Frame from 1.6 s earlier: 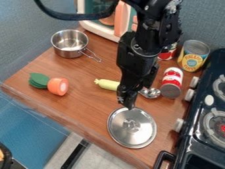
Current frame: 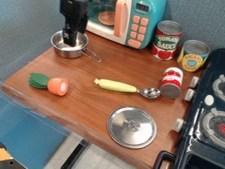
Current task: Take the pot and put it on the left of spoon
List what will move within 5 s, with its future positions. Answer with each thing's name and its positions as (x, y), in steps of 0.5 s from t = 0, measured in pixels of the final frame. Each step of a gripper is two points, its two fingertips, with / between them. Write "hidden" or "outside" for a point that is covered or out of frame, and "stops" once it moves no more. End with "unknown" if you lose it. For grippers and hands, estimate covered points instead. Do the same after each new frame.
small steel pot with wire handle: (71, 44) (71, 44) (71, 44) (71, 43) (72, 44) (83, 44) (98, 45) (110, 52) (116, 57) (119, 60) (122, 62)
black robot gripper: (72, 46)/(81, 33) (66, 51)/(75, 40) (59, 56)/(68, 47) (61, 53)/(65, 50) (64, 51)/(66, 49) (75, 49)/(77, 47) (93, 52)/(95, 49) (109, 59)/(111, 56) (118, 65)/(120, 62) (121, 73)/(124, 65) (124, 81)/(127, 69)

